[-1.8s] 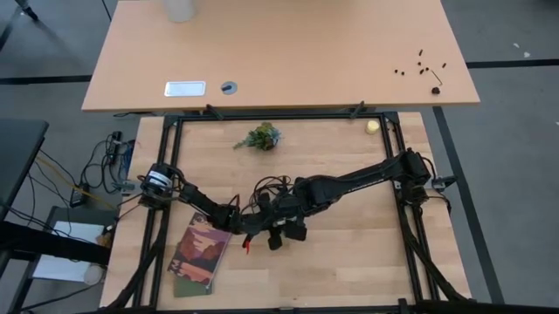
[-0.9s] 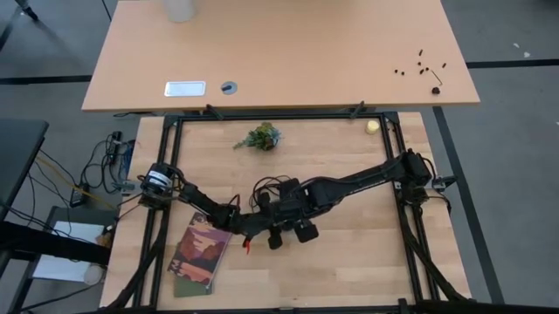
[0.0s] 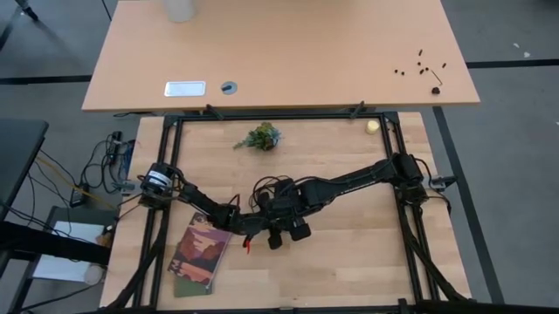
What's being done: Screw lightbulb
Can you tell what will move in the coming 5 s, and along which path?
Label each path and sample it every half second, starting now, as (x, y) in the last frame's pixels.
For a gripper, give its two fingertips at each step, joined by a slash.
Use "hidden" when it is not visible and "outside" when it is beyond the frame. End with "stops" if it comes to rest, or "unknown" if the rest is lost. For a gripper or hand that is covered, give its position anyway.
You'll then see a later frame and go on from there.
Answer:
robot's right gripper: (287, 220)/(282, 204) (288, 222)/(286, 206) (285, 220)/(290, 205) (284, 220)/(291, 204) (290, 223)/(294, 205) (292, 222)/(291, 203) (295, 220)/(285, 204) (298, 222)/(282, 209) (293, 226)/(280, 210) stops

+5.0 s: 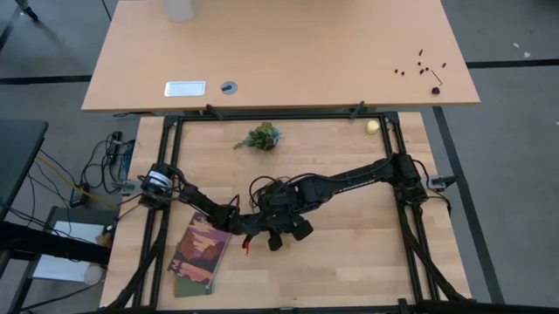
robot's right gripper: (285, 224)/(276, 210) (288, 222)/(282, 205) (283, 215)/(279, 198) (286, 218)/(282, 202) (291, 223)/(284, 207) (290, 223)/(284, 207) (288, 222)/(288, 206) (285, 219)/(292, 205) (282, 219)/(290, 205) (284, 222)/(291, 203) (290, 227)/(294, 207)

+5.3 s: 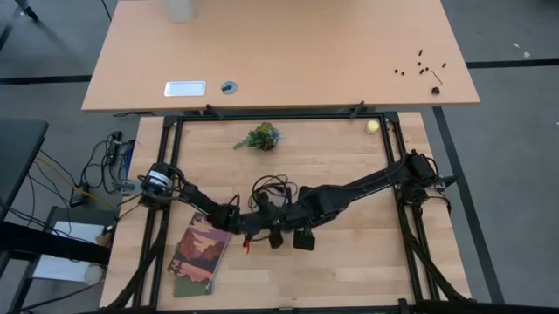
white lightbulb: hidden hidden (291, 211) (290, 219) (290, 227) stops
white round socket base: hidden hidden (291, 221) (291, 229) (291, 236) stops
black power cord: (273, 191) (273, 191) (274, 192) (277, 196) (280, 200) stops
robot's left gripper: (290, 210)/(293, 219) (289, 210)/(293, 220) (289, 213)/(292, 223) (290, 220)/(292, 231) (291, 229)/(291, 240) stops
robot's right gripper: (298, 232)/(300, 212) (313, 240)/(316, 219) (309, 249)/(315, 229) (302, 250)/(307, 229) (290, 246)/(292, 224) (296, 252)/(297, 230) (294, 241)/(296, 220) (298, 258)/(298, 236) (295, 243)/(295, 222) (303, 268)/(301, 246) (292, 244)/(293, 223)

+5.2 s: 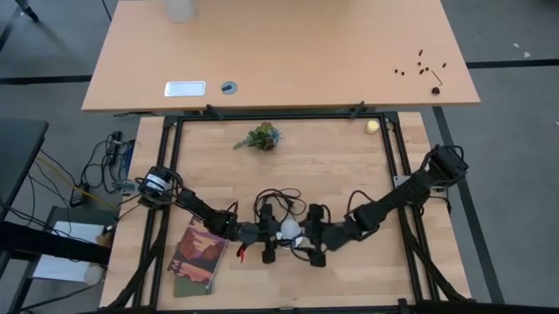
robot's right gripper: (295, 250)/(295, 229) (297, 245)/(299, 224) (299, 265)/(297, 243) (291, 245)/(292, 224) (300, 260)/(300, 238) (300, 243)/(296, 221) (304, 241)/(297, 221) (299, 248)/(288, 228) (294, 250)/(282, 231) (294, 246)/(284, 228) (291, 241)/(287, 224)

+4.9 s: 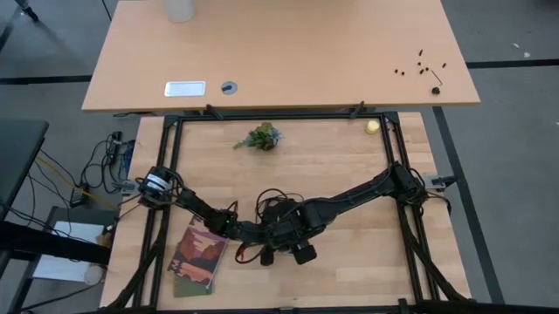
robot's right gripper: (292, 243)/(286, 226) (286, 238)/(292, 221) (283, 240)/(290, 223) (289, 241)/(294, 220) (307, 242)/(310, 222) (315, 262)/(320, 243) (314, 250)/(321, 233) (309, 246)/(310, 227) (294, 238)/(293, 219) (290, 240)/(286, 221) (285, 245)/(279, 226)

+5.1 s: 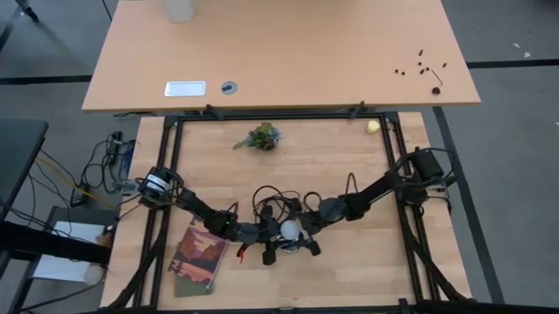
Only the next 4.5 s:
robot's right gripper: (284, 247)/(277, 228) (284, 249)/(277, 232) (281, 242)/(276, 228) (279, 229)/(280, 214) (275, 224)/(278, 210) (276, 238)/(278, 217) (290, 242)/(288, 219) (294, 237)/(291, 214) (295, 237)/(292, 214) (289, 238)/(284, 215)

